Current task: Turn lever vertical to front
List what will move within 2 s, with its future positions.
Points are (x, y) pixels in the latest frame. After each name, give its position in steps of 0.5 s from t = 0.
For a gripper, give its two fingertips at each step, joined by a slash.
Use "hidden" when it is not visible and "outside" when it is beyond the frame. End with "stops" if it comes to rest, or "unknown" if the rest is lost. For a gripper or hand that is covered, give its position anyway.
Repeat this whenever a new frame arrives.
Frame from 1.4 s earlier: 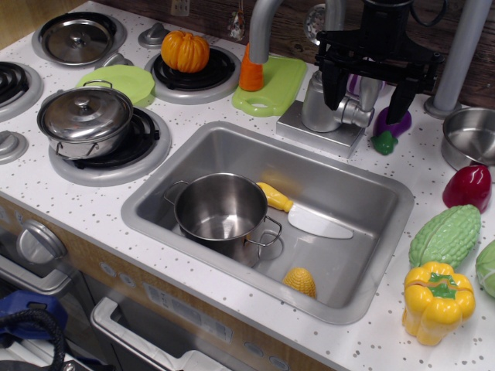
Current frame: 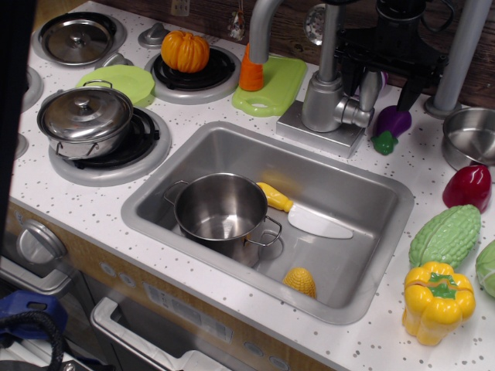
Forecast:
gray faucet lever: (365, 97) (362, 102) (360, 106) (358, 112) (356, 119)
black robot gripper: (349, 96)/(401, 111) (346, 106)/(389, 118) (343, 116)/(377, 125) (341, 127)/(371, 134) (339, 137)/(368, 143)

